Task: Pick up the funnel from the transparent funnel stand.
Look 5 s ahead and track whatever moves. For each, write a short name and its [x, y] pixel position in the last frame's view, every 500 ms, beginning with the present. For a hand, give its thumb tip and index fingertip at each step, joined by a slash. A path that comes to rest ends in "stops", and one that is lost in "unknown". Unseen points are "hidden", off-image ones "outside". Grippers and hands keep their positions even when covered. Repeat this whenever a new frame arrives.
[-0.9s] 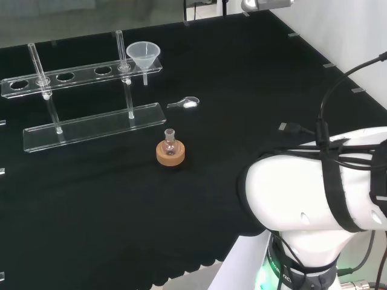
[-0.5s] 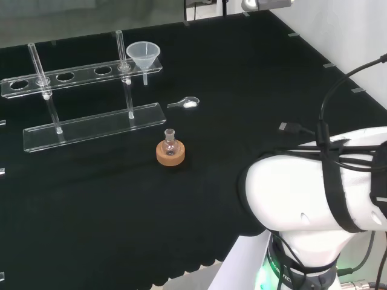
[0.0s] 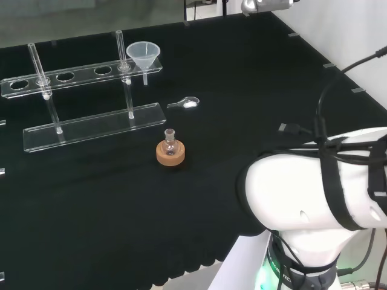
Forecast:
robot hand: outside outside outside [165, 4]/[172, 0] [146, 27]/[153, 6] [133, 47]/[139, 16] [130, 59]/[134, 28] [132, 66]/[136, 35] [135, 67]/[138, 39] stops

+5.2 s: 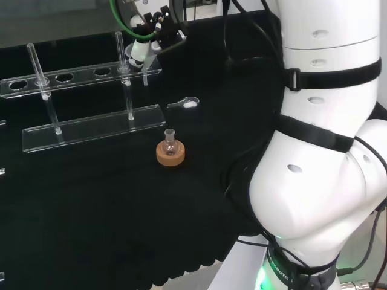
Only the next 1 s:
translucent plastic funnel: [142, 58] [142, 43] [141, 29]
robot hand: [135, 66]/[139, 42] [135, 53]/[139, 27] [134, 39]/[138, 13]

